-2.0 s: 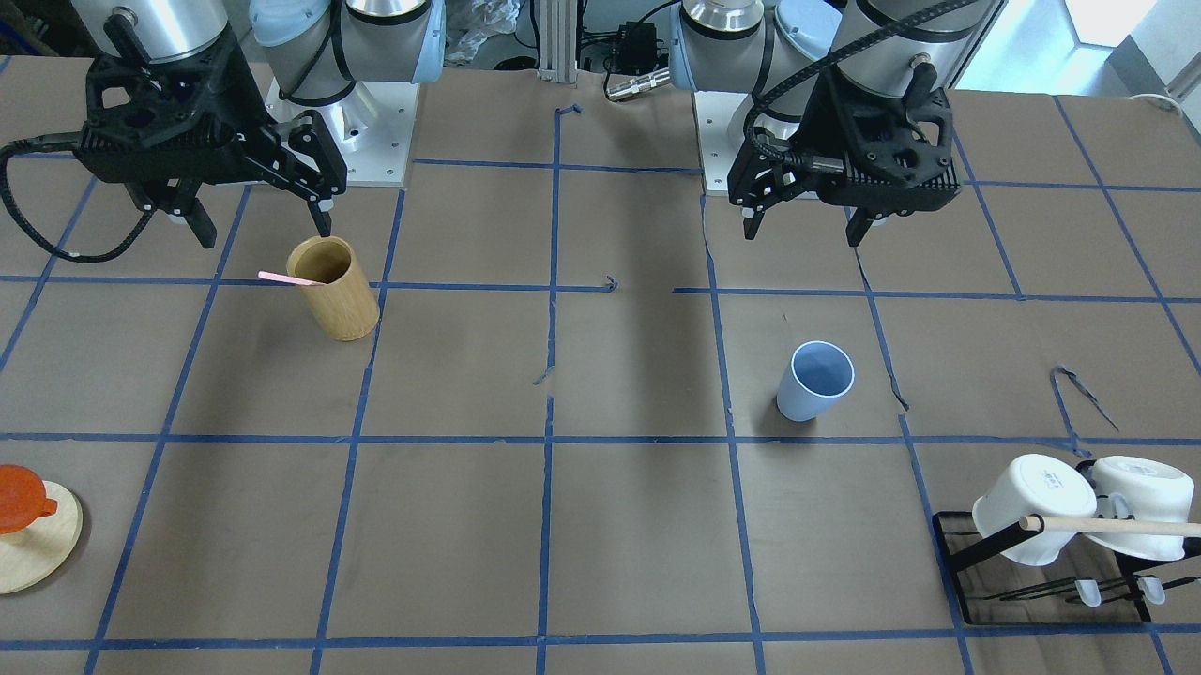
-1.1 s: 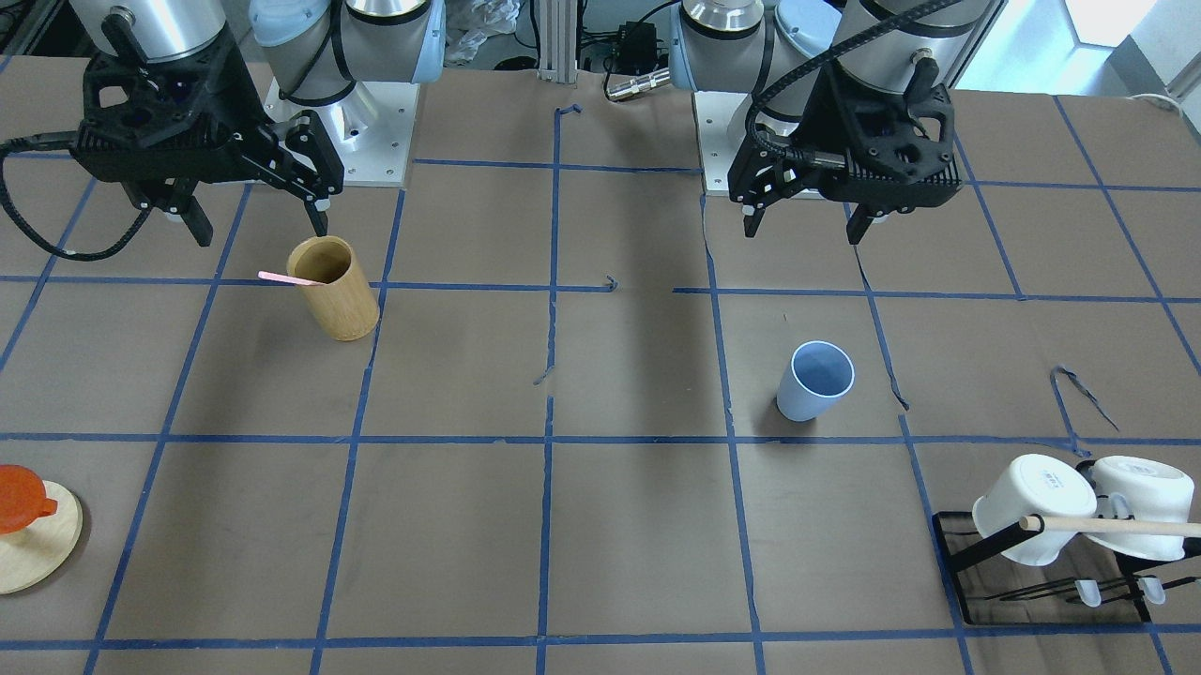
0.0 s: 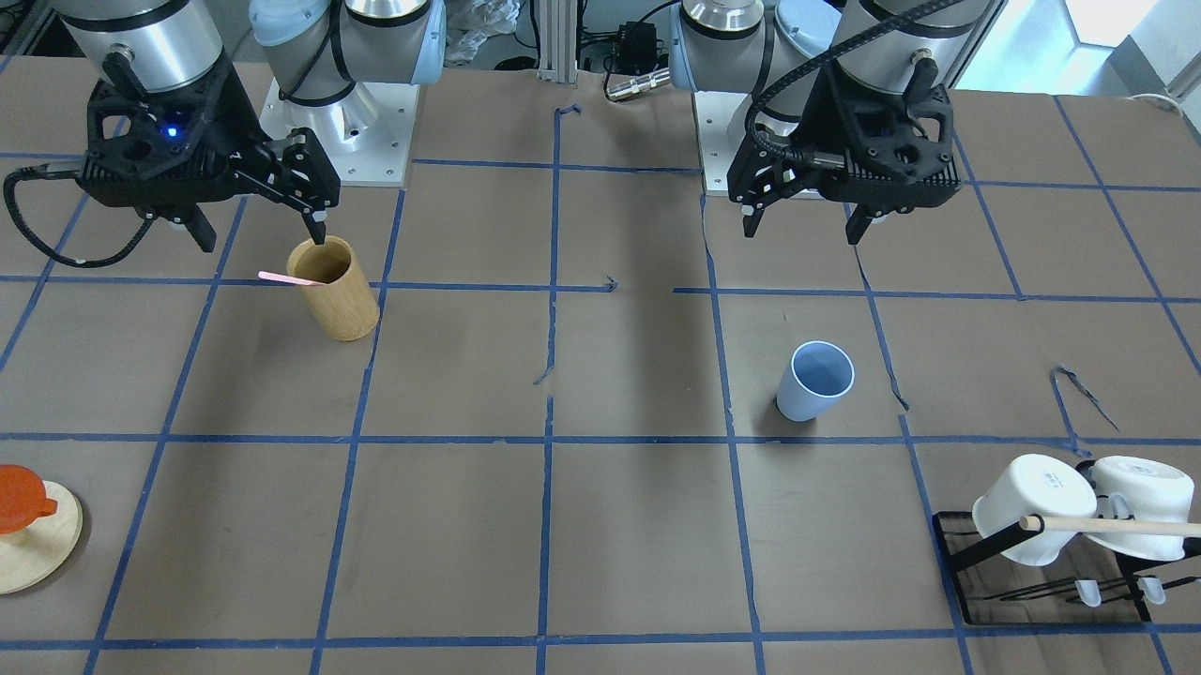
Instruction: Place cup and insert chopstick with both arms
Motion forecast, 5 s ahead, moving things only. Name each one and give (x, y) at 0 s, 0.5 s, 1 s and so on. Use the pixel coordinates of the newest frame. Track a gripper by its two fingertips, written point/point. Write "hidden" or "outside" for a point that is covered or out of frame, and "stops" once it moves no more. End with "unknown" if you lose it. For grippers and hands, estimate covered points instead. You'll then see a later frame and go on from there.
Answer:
light blue cup: (814, 381) (814, 381) (814, 381) (814, 381) (814, 381) (814, 381) (814, 381) (813, 380) (804, 379) (732, 378) (653, 364)
robot's left gripper: (846, 236)/(752, 231) (846, 236)/(752, 231) (846, 236)/(752, 231) (845, 236)/(752, 231) (838, 250)/(747, 246) (804, 305)/(725, 299) (813, 339)/(744, 326) (807, 362)/(753, 351) (782, 366)/(778, 365) (756, 377)/(751, 377) (607, 345)/(603, 345)
robot's right gripper: (318, 240)/(217, 246) (313, 241)/(212, 246) (311, 239)/(209, 243) (300, 247)/(201, 250) (264, 265)/(177, 259) (286, 275)/(207, 266) (305, 275)/(232, 267) (302, 278)/(248, 272) (290, 282)/(266, 279) (278, 283)/(271, 282) (265, 288)/(257, 287)

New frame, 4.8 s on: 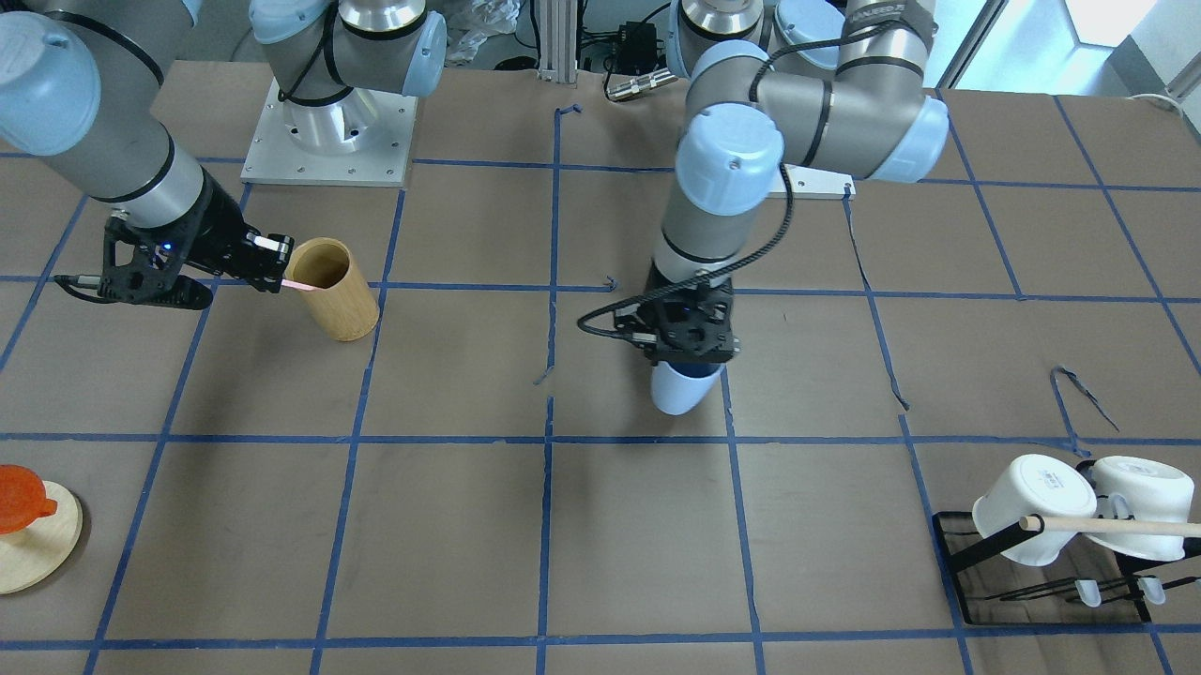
light blue cup: (687, 377) (597, 341) (552, 324) stops
pink chopstick: (300, 285) (272, 272) (255, 252) (276, 251) (334, 278) (401, 280) (469, 273) (517, 274) (541, 283) (543, 289) (540, 295)
robot's left gripper: (665, 361)/(660, 361) (549, 323)/(545, 323) (528, 312)/(520, 311) (571, 318)/(516, 316) (727, 273)/(639, 269) (848, 229)/(755, 230) (864, 228)/(770, 226) (881, 230)/(788, 229) stops
robot's right gripper: (275, 285)/(268, 284) (231, 278)/(223, 277) (188, 203)/(178, 203) (229, 203)/(219, 204) (288, 234)/(278, 234) (389, 262)/(380, 262) (486, 238)/(478, 238) (524, 228)/(516, 228) (538, 244)/(530, 244) (538, 267)/(531, 267) (537, 271)/(530, 272)

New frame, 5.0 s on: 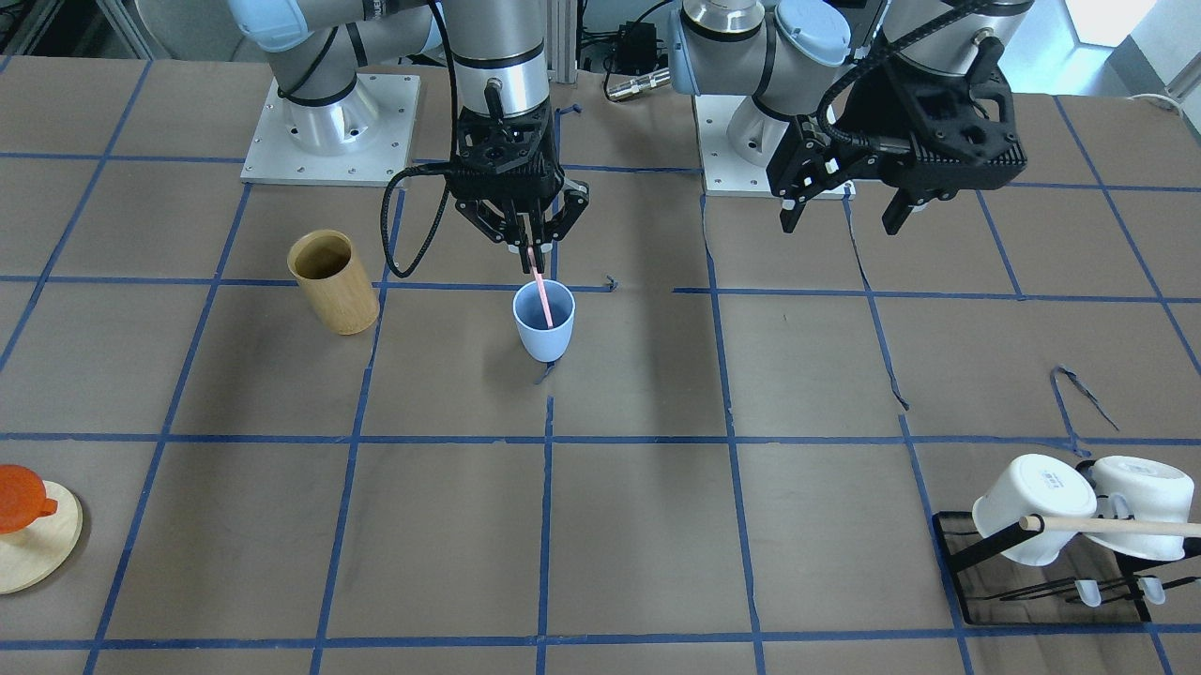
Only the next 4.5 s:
pink chopstick: (540, 294) (540, 297) (539, 299) (535, 306) (529, 312) (522, 316) stops
robot's right gripper: (537, 271)/(530, 271) (536, 273)/(529, 273) (535, 274)/(528, 274) (535, 275)/(526, 275) (545, 277)/(493, 276) (517, 273)/(445, 274) (414, 268)/(332, 269) (374, 255)/(285, 255) (315, 248)/(221, 245) (309, 243)/(205, 239)

